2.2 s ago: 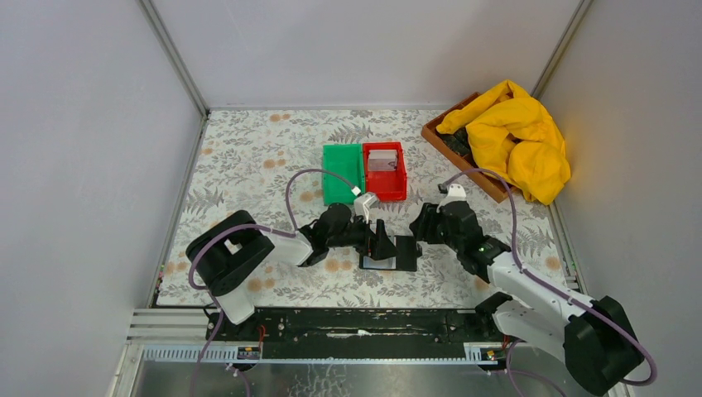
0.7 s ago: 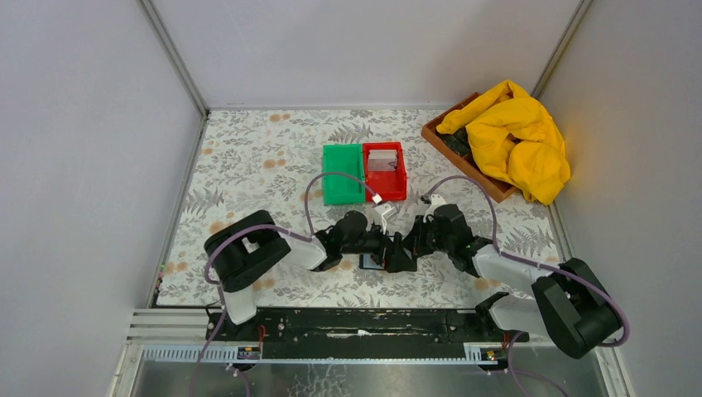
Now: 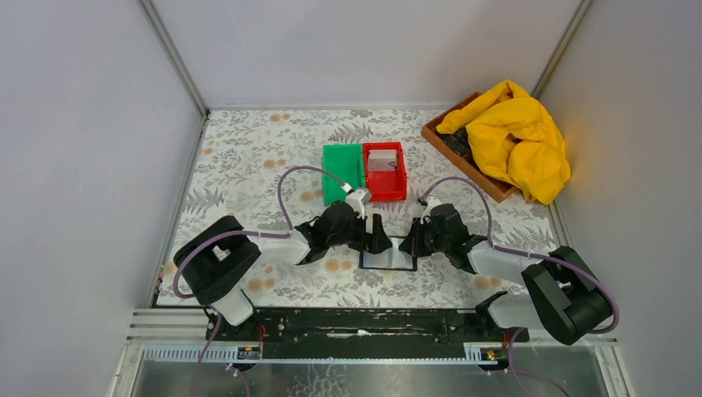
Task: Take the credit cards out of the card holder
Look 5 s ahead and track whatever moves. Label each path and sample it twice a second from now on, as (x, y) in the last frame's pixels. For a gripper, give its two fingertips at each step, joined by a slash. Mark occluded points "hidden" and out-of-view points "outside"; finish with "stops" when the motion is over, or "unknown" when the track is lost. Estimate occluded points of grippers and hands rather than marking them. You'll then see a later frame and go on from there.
robot's left gripper: (371, 237)/(391, 243) (368, 241)/(388, 245) (367, 245)/(388, 249) (366, 249)/(388, 253) (368, 253)/(390, 256) (373, 252)/(395, 254) stops

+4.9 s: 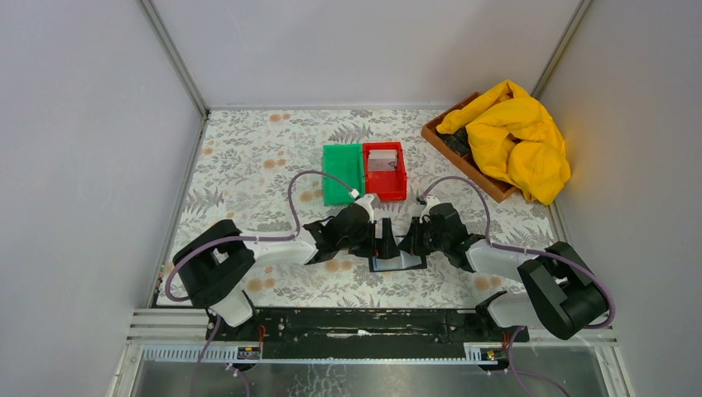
robot's right gripper: (399, 246)/(399, 246) (399, 246)/(399, 246) (399, 246)/(399, 246) (399, 246)/(399, 246) (399, 246)/(399, 246) (409, 231)/(409, 231) (408, 241)/(408, 241) stops

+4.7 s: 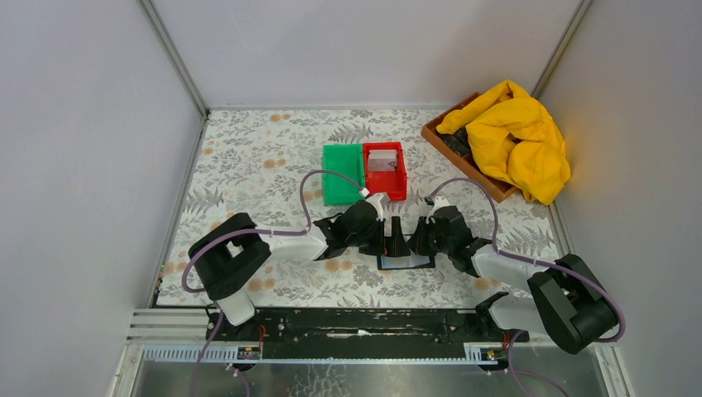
robot's left gripper: (387, 251)/(410, 252) (390, 251)/(412, 252) (393, 252)/(415, 251) (397, 250)/(419, 249) (411, 239)/(431, 238) (424, 239)/(443, 240) (397, 252)/(415, 252) (405, 260)/(422, 260) (393, 251)/(408, 248) (383, 249)/(400, 246) (380, 244)/(396, 242)
robot's right gripper: (407, 244)/(407, 244) (408, 243)/(408, 243) (409, 242)/(409, 242) (410, 241)/(410, 241) (411, 239)/(411, 239) (432, 226)/(432, 226) (431, 233)/(433, 234) (428, 238)/(435, 239) (422, 251)/(427, 252) stops

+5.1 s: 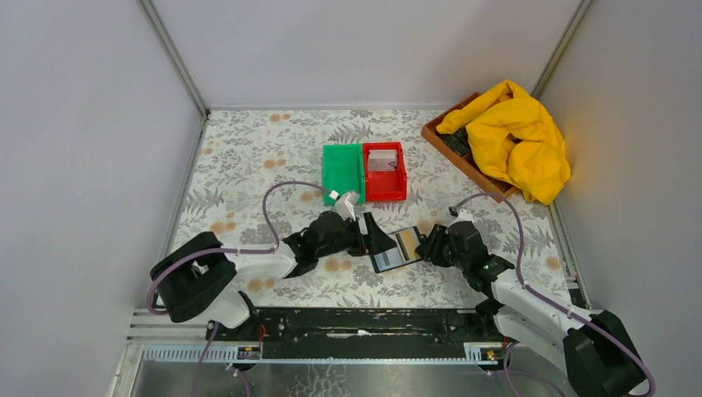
robot's left gripper: (379, 244)/(396, 242) (387, 235)/(398, 234) (395, 236)/(406, 236) (392, 249)/(406, 247) (398, 246)/(414, 242) (398, 245)/(415, 242) (395, 245)/(412, 242) (400, 249)/(416, 245) (398, 249)/(411, 243) (400, 250)/(415, 243) (400, 251)/(417, 244)
robot's right gripper: (416, 249)/(426, 251) (417, 247)/(419, 247) (415, 238)/(415, 238) stops

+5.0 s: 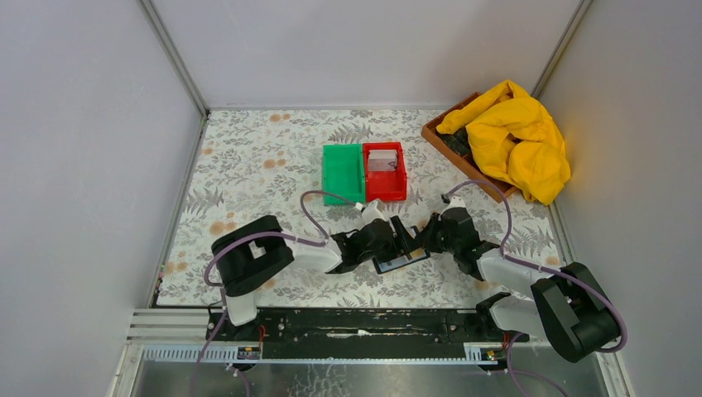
gold credit card with black stripe: (410, 245) (410, 245) (409, 245) (408, 245) (406, 245) (403, 247) (399, 249) (393, 249) (379, 243) (378, 255) (384, 270)
robot's left gripper: (401, 251)/(418, 244) (403, 250)/(418, 242) (405, 248)/(418, 240) (407, 247)/(410, 245) (404, 249)/(404, 249) (401, 251)/(401, 251) (394, 255)/(394, 255) (385, 255)/(385, 255) (372, 247)/(372, 247) (366, 264)/(366, 264) (372, 279)/(372, 279)
robot's right gripper: (416, 237)/(416, 237) (417, 237)/(417, 237) (415, 237)/(415, 237) (414, 238)/(414, 238) (414, 238)/(414, 238) (413, 238)/(413, 238) (412, 238)/(412, 238) (412, 238)/(412, 238) (413, 240)/(413, 240) (403, 244)/(406, 239) (404, 258)/(406, 252)

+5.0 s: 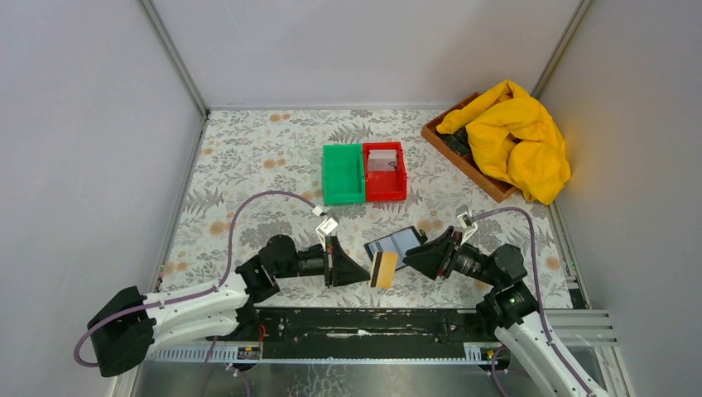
gold credit card with black stripe: (384, 270) (391, 270) (395, 270) (397, 272) (398, 272) (397, 271) (398, 271) (397, 269) stops
robot's left gripper: (372, 278)/(372, 278) (380, 278)/(380, 278) (384, 278)/(384, 278) (381, 266)/(383, 273) (391, 273)/(392, 280) (386, 265)/(386, 270) stops
robot's right gripper: (403, 259)/(405, 252) (402, 264)/(403, 258) (401, 266)/(401, 266) (402, 267)/(402, 267) (405, 267)/(405, 267) (405, 266)/(405, 266) stops

